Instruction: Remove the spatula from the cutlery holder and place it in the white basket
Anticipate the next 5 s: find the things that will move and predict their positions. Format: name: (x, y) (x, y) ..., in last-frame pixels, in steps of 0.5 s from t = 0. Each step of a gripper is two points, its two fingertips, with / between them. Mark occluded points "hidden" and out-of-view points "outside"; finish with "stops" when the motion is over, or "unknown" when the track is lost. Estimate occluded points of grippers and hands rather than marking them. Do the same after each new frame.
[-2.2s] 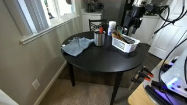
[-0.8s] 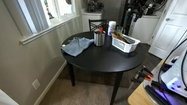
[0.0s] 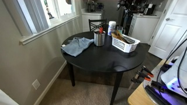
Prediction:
gripper: (124, 18)/(118, 11) (121, 17)/(115, 11) (122, 16)/(116, 10) (122, 17)/(116, 10) (124, 19)/(119, 13) (122, 22)/(117, 18) (118, 22)/(113, 19) (114, 25)/(110, 22) (114, 22)/(110, 20) stops

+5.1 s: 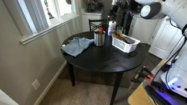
gripper: (113, 23)/(109, 20) (110, 25)/(106, 22) (106, 27)/(102, 25) (102, 28)/(98, 26) (102, 28)/(98, 26) (103, 29)/(99, 28) (101, 30)/(100, 29) (101, 28)/(101, 28) (101, 22)/(100, 22) (100, 18)/(100, 18) (102, 23)/(100, 21)

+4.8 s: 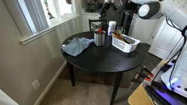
gripper: (101, 20)/(100, 19) (104, 26)/(101, 24) (104, 27)/(101, 25) (101, 28)/(99, 26) (100, 28)/(98, 26) (99, 28)/(99, 27) (99, 28)/(99, 28) (100, 28)/(99, 27) (102, 27)/(100, 25) (103, 27)/(101, 26) (102, 28)/(101, 28)

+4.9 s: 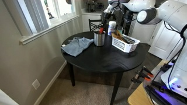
gripper: (102, 28)/(101, 27) (102, 28)/(102, 28) (102, 28)/(102, 28) (103, 22)/(103, 22) (104, 19)/(104, 19) (106, 24)/(105, 23) (107, 28)/(105, 26) (105, 27)/(102, 25) (104, 30)/(100, 28) (103, 30)/(101, 29) (102, 28)/(102, 28)

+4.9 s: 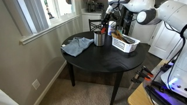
red-handled metal spatula: (101, 36) (101, 36) (101, 36) (101, 36) (101, 36) (101, 36) (101, 36) (101, 36) (101, 36) (101, 32) (100, 28)
gripper: (102, 29)/(102, 29) (102, 22)/(102, 22) (103, 23)/(101, 21) (107, 26)/(102, 23) (110, 29)/(105, 27) (109, 30)/(104, 27) (106, 31)/(101, 29) (104, 31)/(101, 30) (103, 30)/(102, 30) (102, 26)/(102, 26) (101, 21)/(101, 21)

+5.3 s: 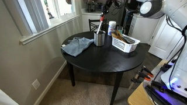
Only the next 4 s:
red-handled metal spatula: (100, 24) (103, 20) (108, 20) (118, 21) (125, 23) (126, 27) (124, 32) (122, 37) (122, 39)
gripper: (102, 17)/(102, 17) (105, 11)/(105, 11) (109, 10)/(108, 10) (117, 12)/(117, 11) (123, 14)/(123, 14) (122, 20)/(122, 20) (121, 25)/(121, 25) (121, 26)/(121, 26) (121, 26)/(120, 26)

